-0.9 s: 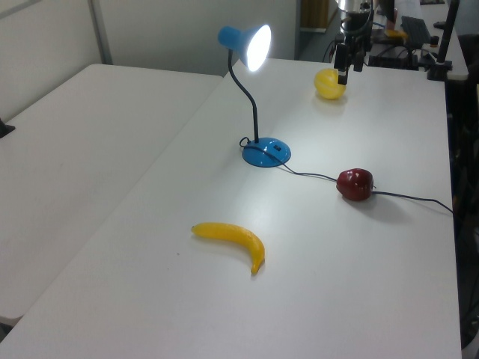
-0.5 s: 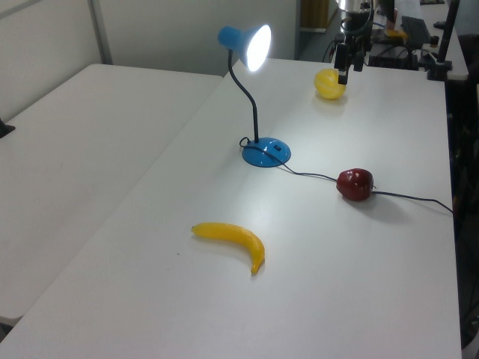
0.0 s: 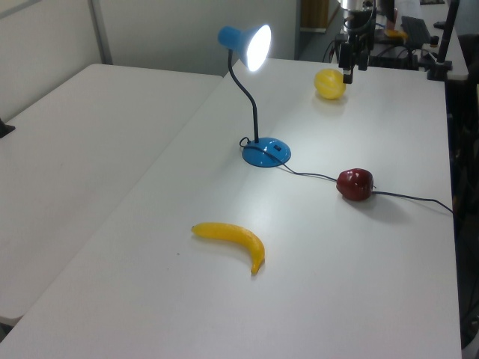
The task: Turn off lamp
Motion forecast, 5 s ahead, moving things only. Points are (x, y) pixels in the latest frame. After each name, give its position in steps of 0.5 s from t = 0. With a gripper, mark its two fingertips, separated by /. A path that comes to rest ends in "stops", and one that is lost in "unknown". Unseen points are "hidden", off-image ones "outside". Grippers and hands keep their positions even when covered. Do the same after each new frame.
gripper: (362, 70)/(348, 82) (361, 70)/(349, 80) (351, 78)/(349, 80) (331, 83)/(331, 83) (317, 103)/(317, 103) (293, 116)/(293, 116) (280, 135)/(280, 135) (277, 140)/(277, 140) (277, 143)/(277, 143) stops

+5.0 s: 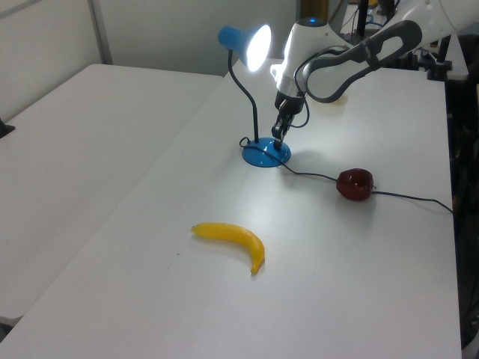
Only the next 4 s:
gripper: (277, 146)/(277, 146) (278, 147)/(278, 148) (278, 148)/(278, 148) (278, 148)/(278, 148) (278, 148)/(278, 148) (280, 149)/(280, 149) (283, 150)/(282, 151) (287, 151)/(287, 151) (329, 108)/(328, 108)

